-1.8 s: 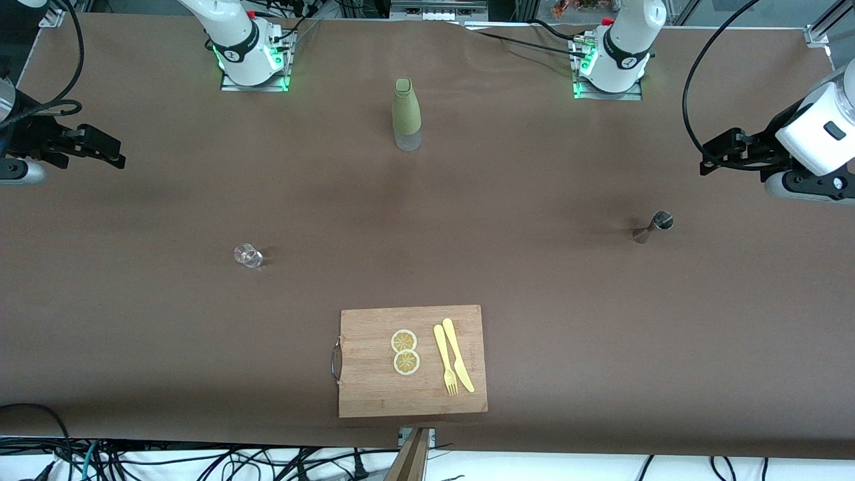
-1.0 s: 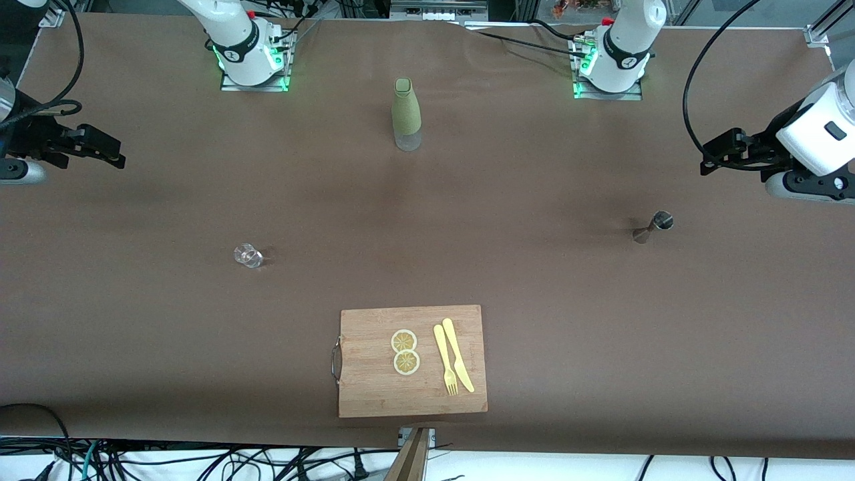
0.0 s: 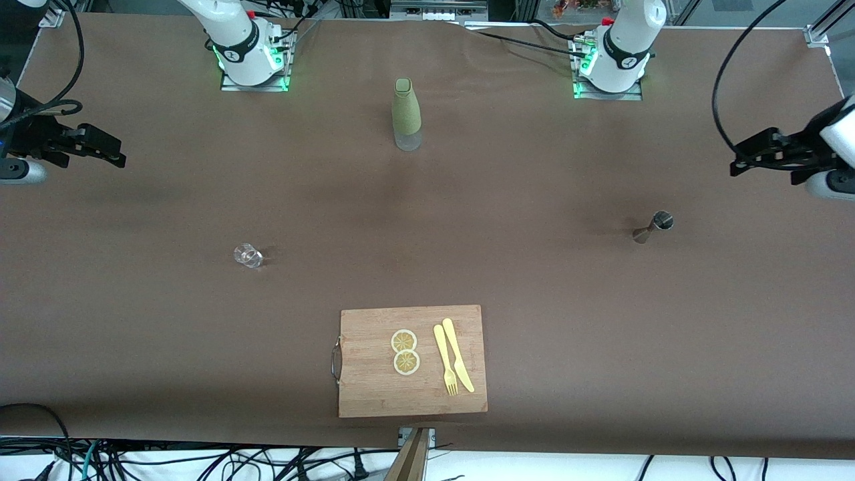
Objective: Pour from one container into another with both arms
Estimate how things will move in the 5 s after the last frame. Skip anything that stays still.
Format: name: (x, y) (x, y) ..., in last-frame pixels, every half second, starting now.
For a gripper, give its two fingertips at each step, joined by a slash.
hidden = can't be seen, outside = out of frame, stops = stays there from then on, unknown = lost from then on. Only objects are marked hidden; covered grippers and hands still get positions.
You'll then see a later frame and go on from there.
robot's left gripper: (735, 170)/(790, 177) (784, 161)/(830, 185) (780, 154)/(803, 190) (750, 167)/(755, 209) (713, 182)/(713, 221) (698, 193)/(704, 228) (669, 195)/(673, 229) (657, 200)/(660, 234) (651, 204)/(653, 237) (647, 205)/(648, 238) (645, 209)/(647, 236)
robot's right gripper: (68, 163)/(121, 163) (73, 163)/(125, 163) (74, 183)/(116, 173) (99, 203)/(126, 183) (133, 241)/(145, 207) (178, 268)/(184, 232) (202, 276)/(207, 240) (228, 276)/(230, 241) (240, 272)/(241, 237) (256, 268)/(255, 235) (264, 257)/(263, 244)

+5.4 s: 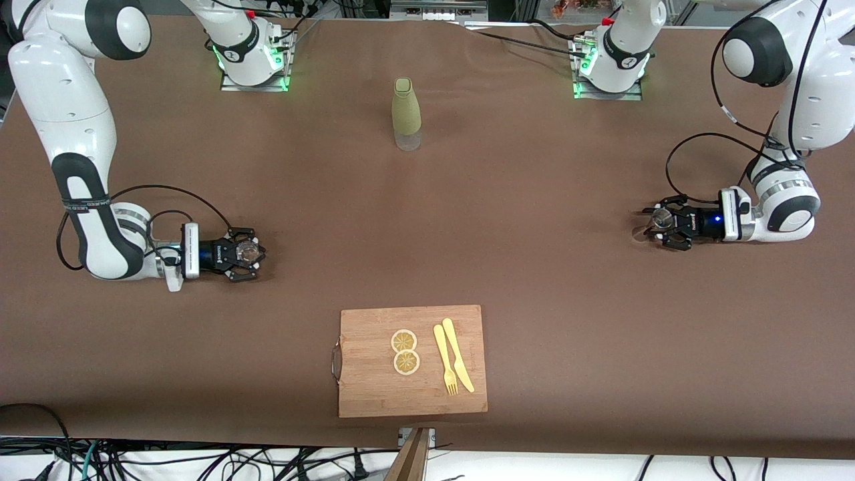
small clear glass: (250, 253) (278, 258) (317, 261) (356, 266) (389, 269) (410, 268) (431, 267) (425, 259) (416, 249) (410, 246) (408, 246)
metal jigger: (653, 224) (650, 222) (648, 222) (597, 240) (551, 252) (513, 254) (475, 256) (458, 259) (443, 258) (434, 257) (432, 257)
robot's left gripper: (644, 212)/(645, 233) (643, 220)/(643, 227) (641, 221)/(642, 228) (597, 238)/(597, 246) (543, 257)/(543, 265) (498, 258)/(498, 266) (468, 256)/(468, 264) (453, 260)/(454, 268) (438, 260)/(439, 267) (427, 258)/(428, 266) (426, 258)/(427, 266)
robot's right gripper: (271, 255)/(271, 250) (300, 259)/(300, 254) (342, 262)/(341, 257) (379, 274)/(379, 269) (415, 274)/(416, 269) (437, 278)/(438, 273) (446, 284)/(448, 279) (440, 283)/(442, 279) (422, 268)/(424, 264) (418, 269)/(420, 265) (413, 271)/(414, 267)

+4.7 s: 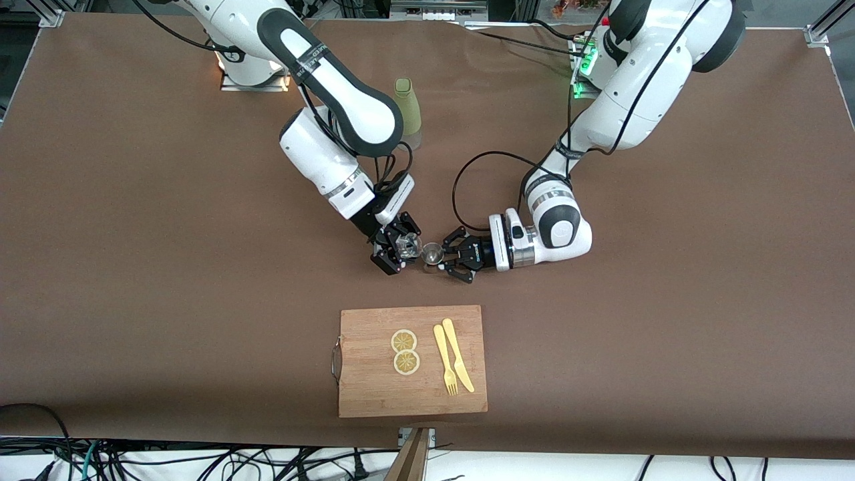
small clear glass: (409, 246) (408, 246) (410, 246) (408, 247) (407, 249) (405, 250) (396, 262) (388, 275) (360, 283) (317, 268) (286, 243)
metal jigger: (432, 257) (431, 257) (427, 258) (427, 258) (427, 258) (426, 258) (432, 259) (437, 260) (461, 253) (512, 247) (566, 239)
robot's left gripper: (426, 258)/(427, 266) (425, 259)/(427, 267) (422, 259)/(423, 267) (422, 259)/(423, 267) (422, 259)/(423, 267) (422, 259)/(423, 267) (421, 260)/(423, 268) (428, 263)/(430, 271) (454, 253)/(455, 261) (502, 244)/(502, 252) (565, 240)/(564, 247)
robot's right gripper: (415, 270)/(417, 266) (413, 270)/(415, 266) (415, 270)/(416, 266) (413, 272)/(414, 269) (413, 274)/(414, 270) (410, 274)/(411, 271) (409, 275)/(412, 272) (404, 293)/(407, 288) (381, 299)/(384, 293) (342, 278)/(343, 272) (304, 239)/(303, 234)

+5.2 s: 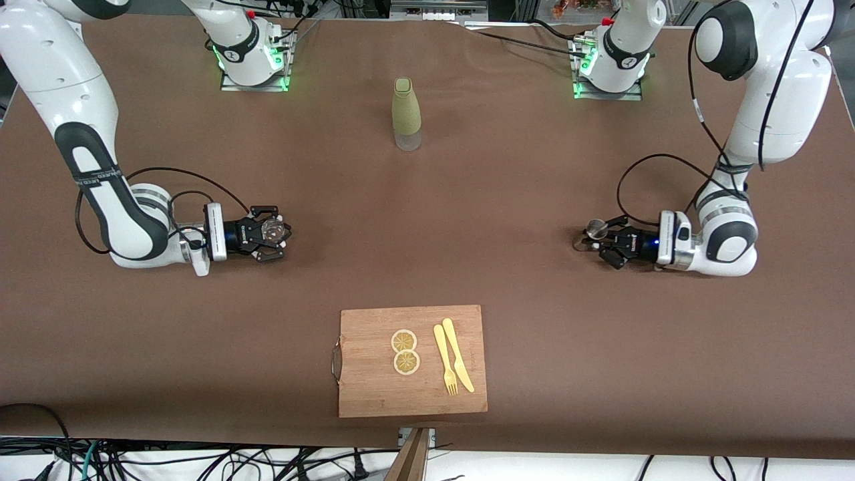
metal jigger: (589, 235) (628, 221) (640, 218) stops
robot's left gripper: (584, 233)/(583, 240) (621, 218)/(620, 225) (633, 217)/(632, 224) (631, 217)/(631, 224) (633, 213)/(632, 233) (661, 210)/(656, 245) (708, 206)/(706, 240) (722, 192)/(742, 219) (713, 149)/(761, 166) (700, 132)/(751, 141) (708, 157)/(762, 163)
robot's right gripper: (297, 232)/(296, 227) (293, 223)/(292, 219) (292, 229)/(289, 213) (282, 239)/(277, 206) (252, 239)/(247, 204) (212, 236)/(202, 199) (200, 227)/(193, 190) (169, 197)/(190, 162) (128, 187)/(176, 173) (103, 167)/(153, 163) (75, 169)/(128, 168)

